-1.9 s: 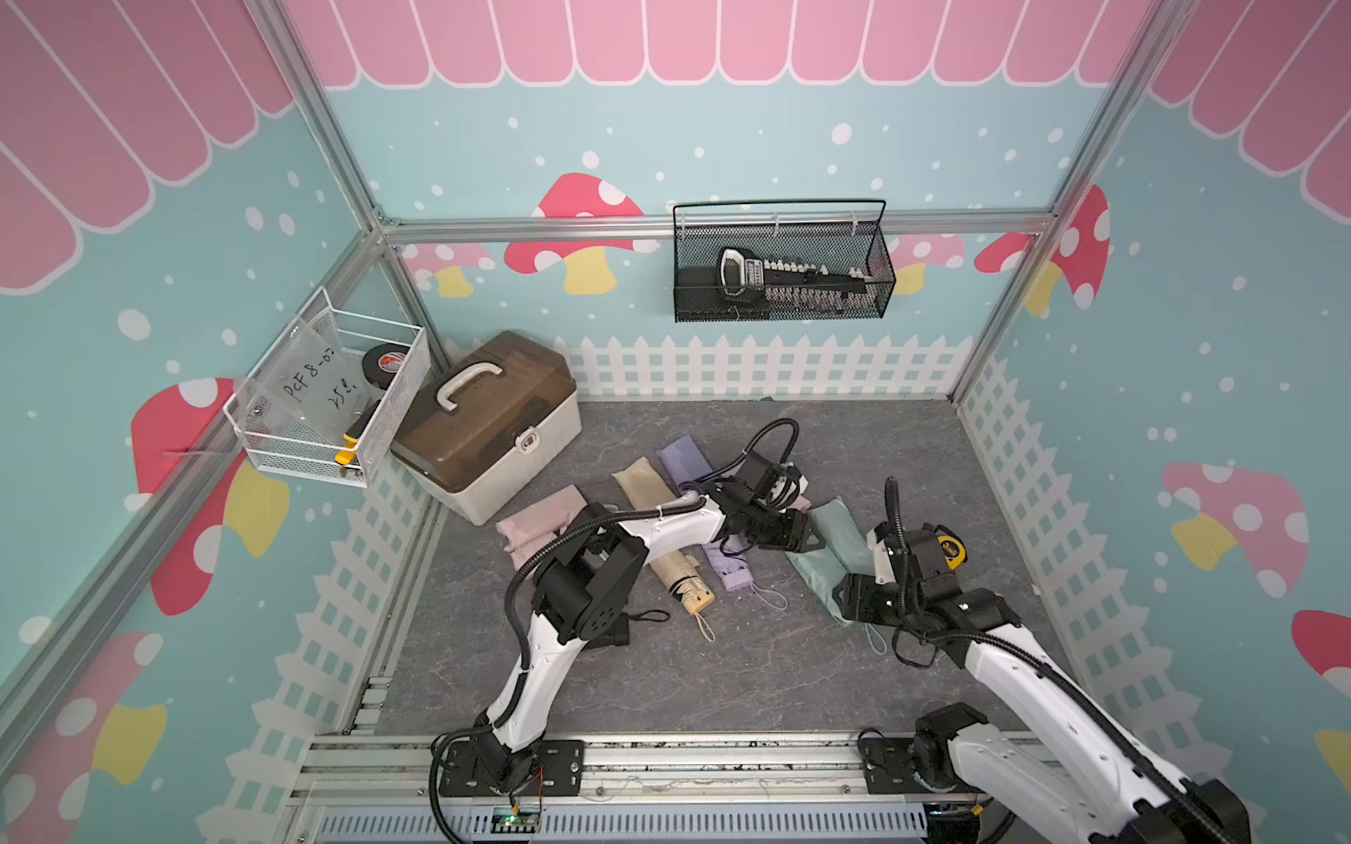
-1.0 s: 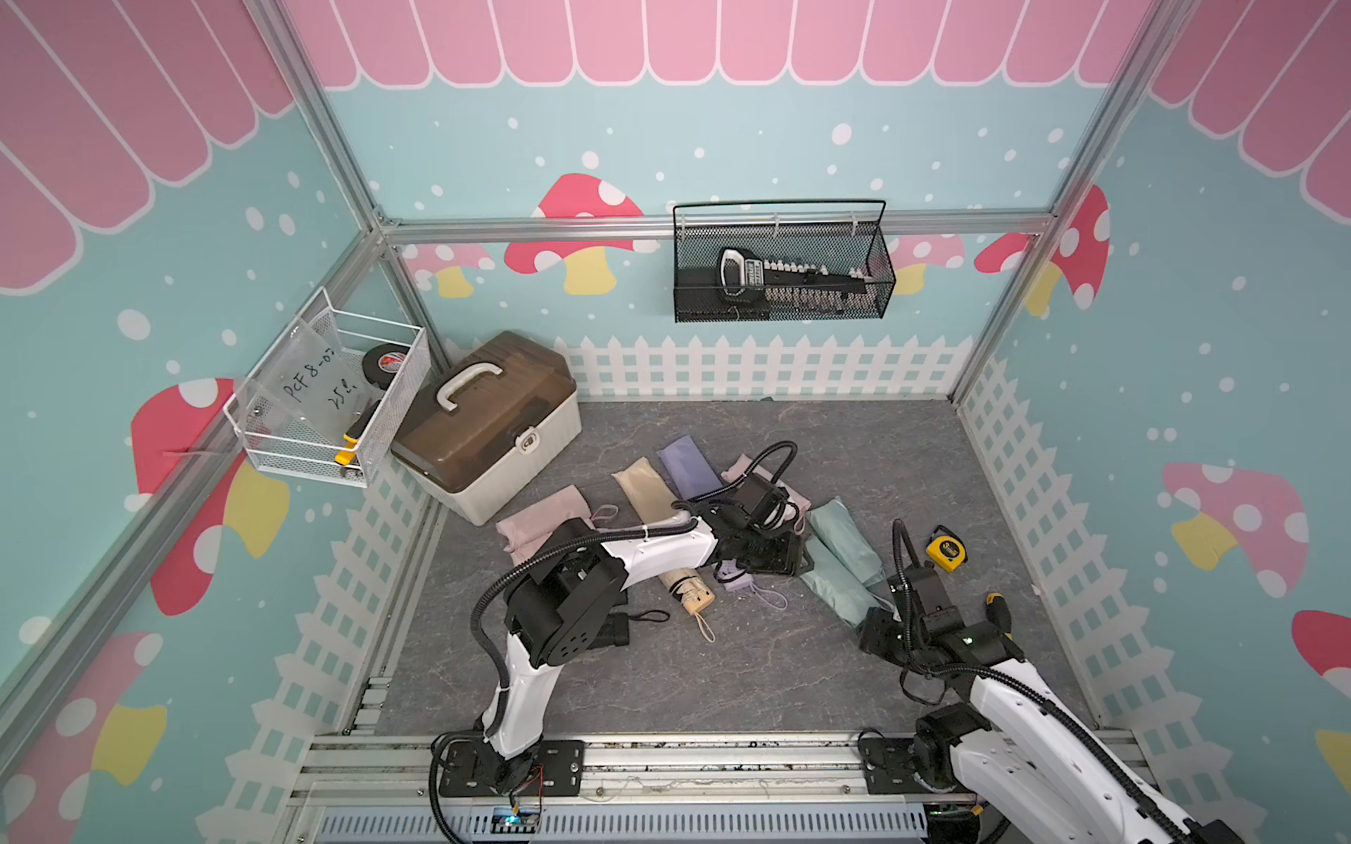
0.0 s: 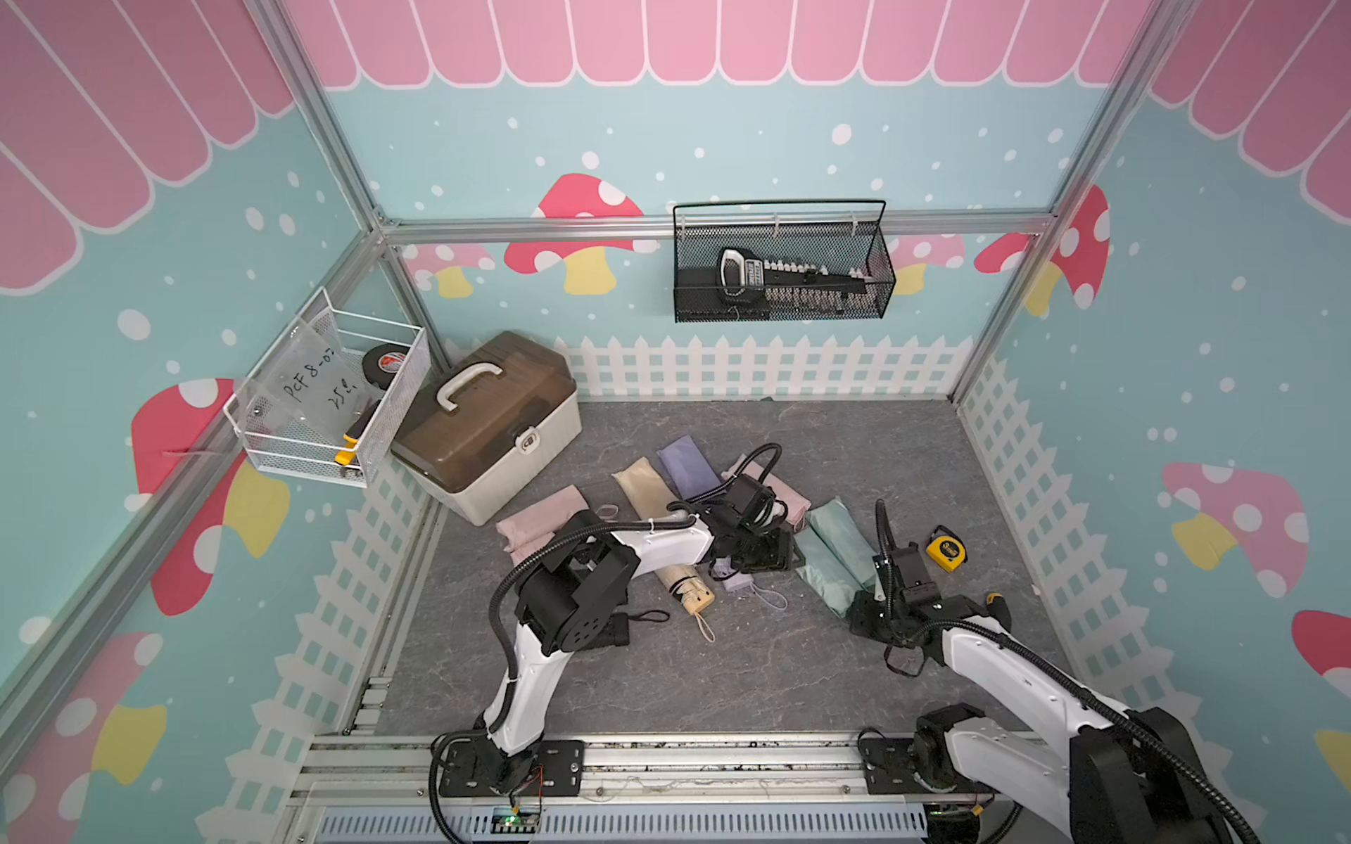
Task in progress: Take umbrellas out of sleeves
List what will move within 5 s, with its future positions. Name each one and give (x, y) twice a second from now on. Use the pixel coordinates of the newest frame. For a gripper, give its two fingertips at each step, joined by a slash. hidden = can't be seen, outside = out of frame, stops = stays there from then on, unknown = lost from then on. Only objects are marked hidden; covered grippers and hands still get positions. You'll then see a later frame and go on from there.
mint green folded umbrella: (834, 580) (833, 580) (832, 580) (827, 577) (825, 578) (824, 578) (823, 578) (818, 576) (809, 571) (802, 565) (800, 560)
mint green umbrella sleeve: (827, 570) (827, 570) (826, 570) (820, 566) (819, 567) (817, 568) (817, 568) (812, 564) (804, 558) (798, 551) (796, 548)
robot's left gripper: (777, 565)/(803, 563) (774, 555)/(798, 550) (774, 553)/(799, 549) (773, 553)/(798, 548) (773, 552)/(797, 547) (779, 541)/(803, 533) (792, 537)/(794, 536) (780, 519)/(782, 518) (779, 513)/(780, 512) stops
robot's right gripper: (847, 615)/(868, 621) (846, 637)/(848, 637) (846, 618)/(858, 622) (849, 619)/(863, 623) (855, 615)/(856, 615) (856, 620)/(857, 621) (854, 622)/(855, 622) (846, 637)/(846, 638) (825, 640)/(844, 643) (803, 607)/(827, 607) (813, 604)/(814, 604)

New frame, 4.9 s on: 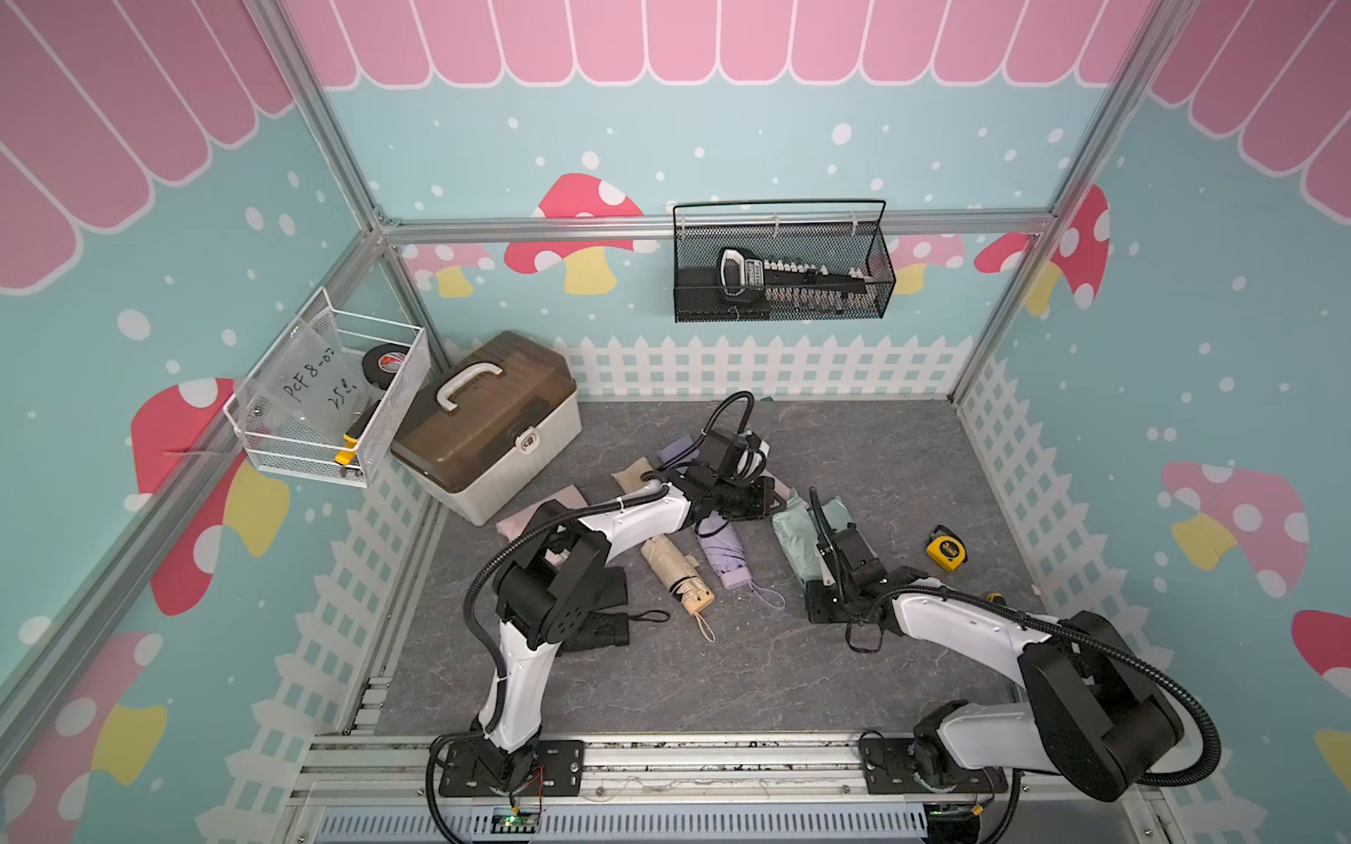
mint green folded umbrella: (802, 559) (792, 565) (788, 568) (785, 571) (783, 572) (783, 570) (798, 578) (801, 596) (793, 610) stops
mint green umbrella sleeve: (798, 546) (787, 553) (784, 555) (780, 556) (779, 557) (779, 557) (792, 565) (793, 582) stops
robot's left gripper: (784, 506)/(785, 506) (774, 506)/(776, 505) (773, 510)/(775, 510) (771, 520)/(773, 520) (775, 519)/(776, 519) (776, 518)/(777, 518) (777, 520)/(779, 520) (765, 497)/(766, 497) (756, 522)/(776, 515) (764, 528)/(784, 522) (748, 521)/(768, 515)
robot's right gripper: (811, 604)/(815, 604) (818, 634)/(819, 634) (808, 658)/(839, 656) (788, 614)/(824, 613) (778, 608)/(811, 607) (781, 602)/(799, 602) (800, 619)/(821, 618) (808, 649)/(828, 648) (811, 631)/(832, 629) (809, 603)/(831, 602) (772, 648)/(820, 642)

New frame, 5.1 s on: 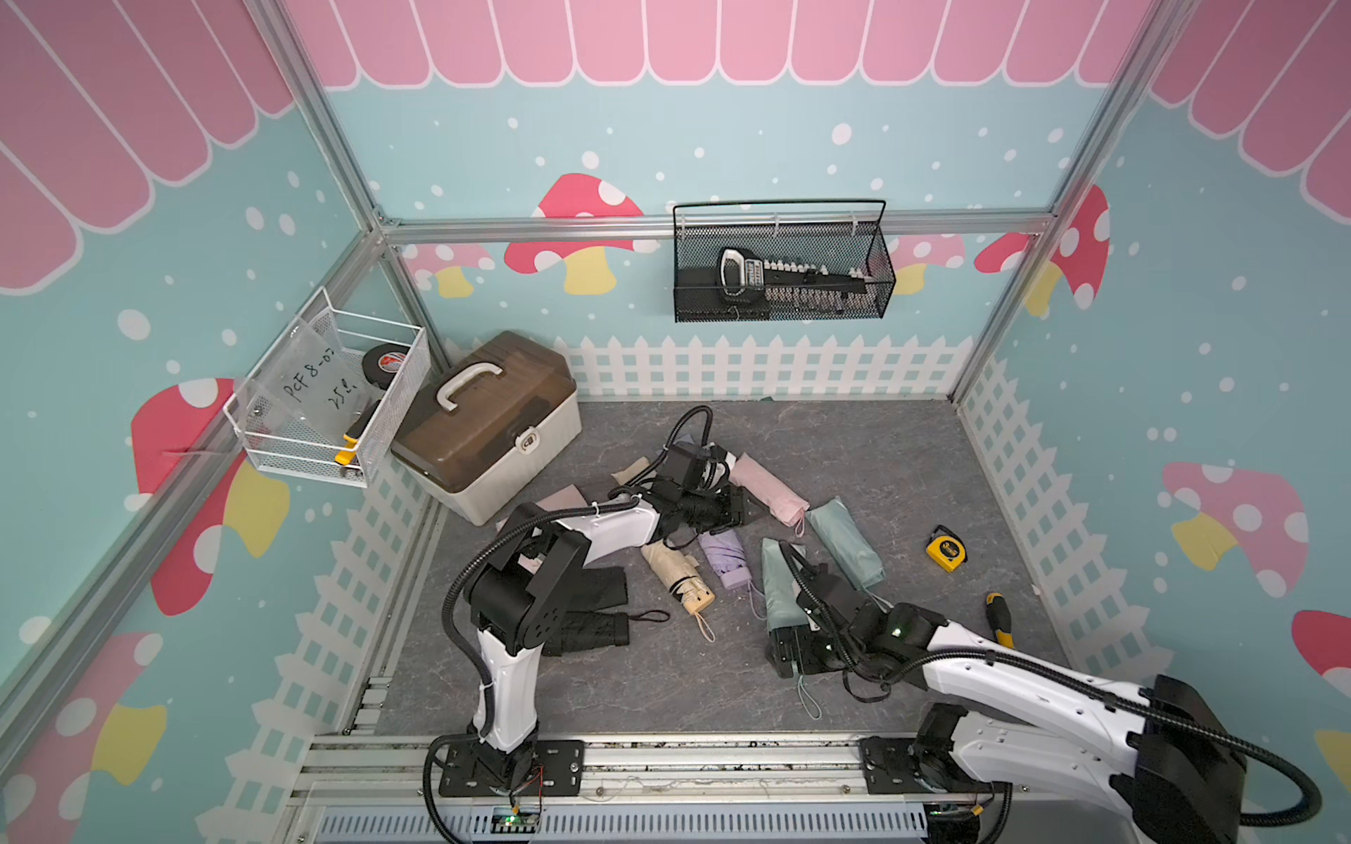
mint green folded umbrella: (787, 614) (787, 614) (787, 614) (801, 612) (814, 610) (815, 622) (811, 621) (813, 619) (813, 603) stops
mint green umbrella sleeve: (785, 589) (785, 589) (785, 589) (796, 589) (806, 589) (802, 597) (800, 598) (802, 594) (801, 579) stops
robot's left gripper: (749, 519)/(768, 513) (747, 510)/(766, 504) (737, 499)/(754, 492) (738, 502)/(755, 494) (760, 524)/(779, 518) (770, 537)/(789, 528) (770, 537)/(788, 527) (765, 542)/(781, 531) (772, 529)/(788, 518) (778, 531)/(795, 520) (793, 533)/(797, 530)
robot's right gripper: (768, 654)/(818, 647) (761, 648)/(809, 649) (774, 652)/(803, 657) (789, 650)/(815, 649) (819, 635)/(844, 633) (837, 599)/(841, 599) (809, 655)/(859, 651) (808, 652)/(849, 646) (812, 634)/(832, 630) (817, 619)/(837, 614) (814, 615)/(833, 611)

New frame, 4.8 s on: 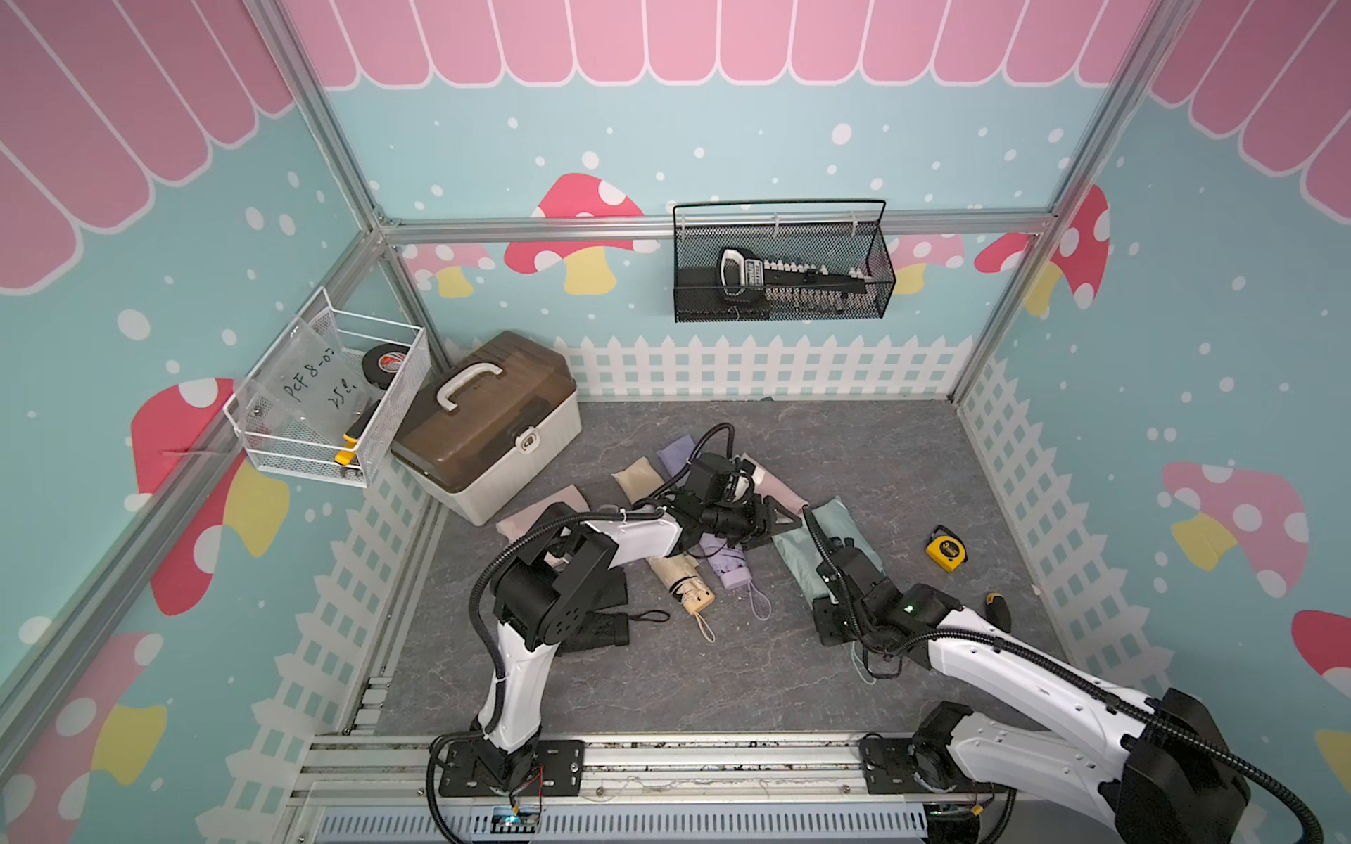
robot's left gripper: (784, 536)/(801, 525) (794, 531)/(795, 531) (787, 528)/(788, 528) (774, 533)/(796, 528) (787, 542)/(806, 534) (790, 539)/(809, 530) (806, 532)/(807, 531) (804, 539)/(805, 539) (811, 522)/(812, 521) (811, 523)/(812, 522) (800, 510)/(801, 509)
robot's right gripper: (816, 615)/(835, 610) (811, 615)/(830, 611) (810, 641)/(829, 637) (817, 637)/(836, 634) (814, 626)/(833, 623) (811, 619)/(830, 616) (810, 612)/(829, 609) (802, 618)/(832, 613) (797, 624)/(826, 619) (802, 615)/(826, 614) (799, 632)/(823, 630)

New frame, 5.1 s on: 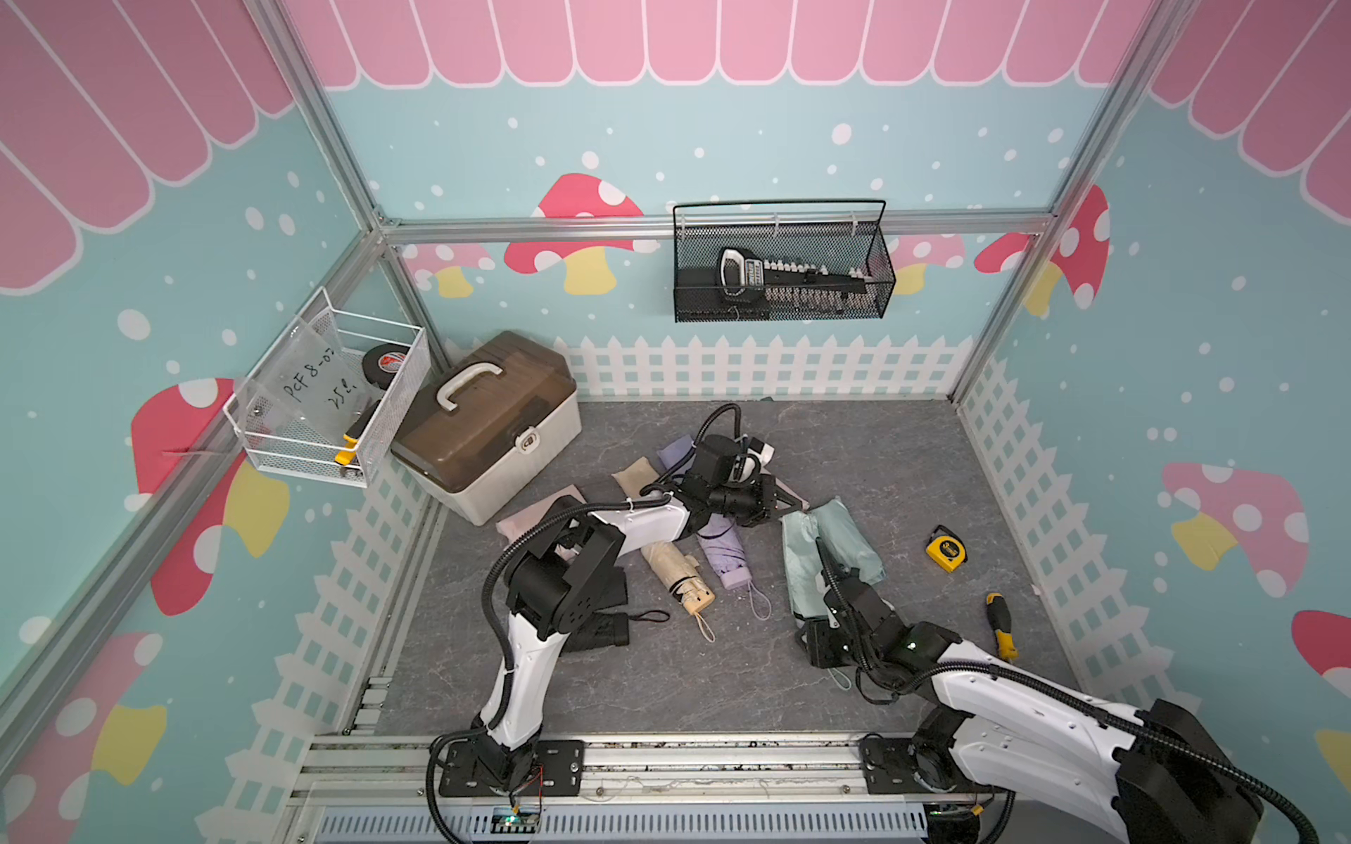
robot's left gripper: (800, 507)/(801, 506) (791, 500)/(799, 496) (772, 542)/(794, 536) (764, 548)/(788, 544) (770, 562)/(794, 555) (783, 556)/(805, 546) (767, 546)/(793, 542) (779, 552)/(805, 548) (796, 553)/(797, 552) (793, 560)/(795, 560) (798, 538)/(799, 540)
robot's right gripper: (799, 638)/(822, 636) (810, 653)/(834, 651) (815, 634)/(839, 631) (821, 623)/(846, 621) (819, 612)/(844, 610) (818, 614)/(843, 613) (817, 638)/(840, 637) (806, 636)/(828, 634) (803, 633)/(825, 631) (812, 640)/(840, 639) (827, 660)/(848, 660)

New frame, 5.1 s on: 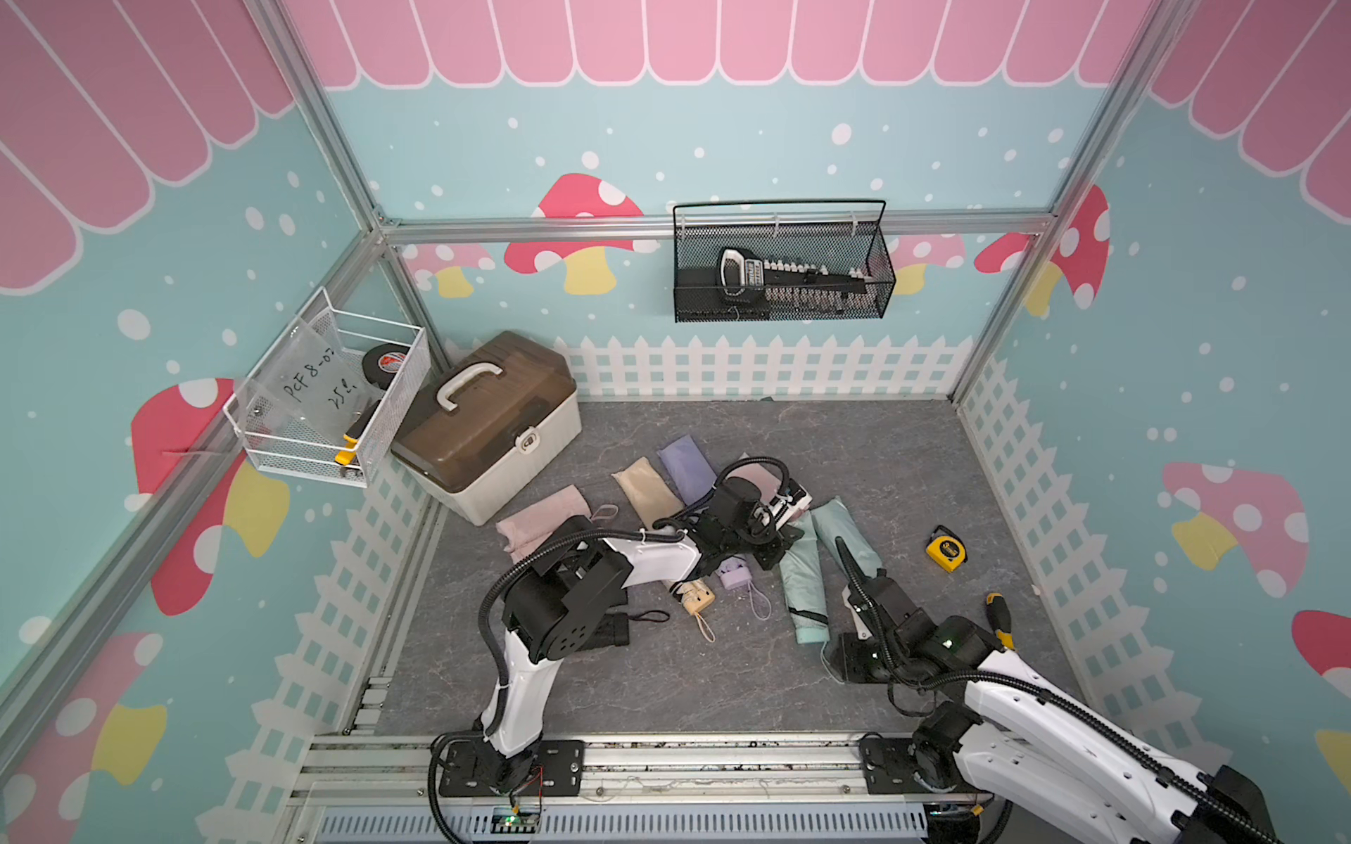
mint green folded umbrella: (806, 595) (804, 595) (804, 597) (799, 591) (793, 584) (794, 578) (797, 577) (799, 581) (806, 588) (836, 606) (840, 610)
mint green umbrella sleeve: (800, 565) (800, 568) (800, 568) (793, 563) (786, 559) (785, 556) (785, 555) (783, 559) (777, 559) (758, 538) (764, 549)
robot's left gripper: (801, 534)/(802, 535) (802, 545)/(803, 547) (803, 544)/(803, 546) (799, 537)/(799, 539) (789, 520)/(790, 522) (776, 515)/(777, 517) (772, 513)/(773, 515) (762, 513)/(762, 514) (752, 523)/(752, 525) (730, 502)/(729, 503) (745, 502)/(743, 510)
robot's right gripper: (832, 661)/(848, 662) (832, 665)/(846, 665) (829, 667)/(844, 667) (831, 671)/(848, 672) (836, 667)/(853, 670) (850, 652)/(869, 655) (861, 653)/(879, 658) (862, 647)/(878, 651) (873, 629)/(887, 633) (907, 642)/(919, 643) (869, 645)/(901, 650)

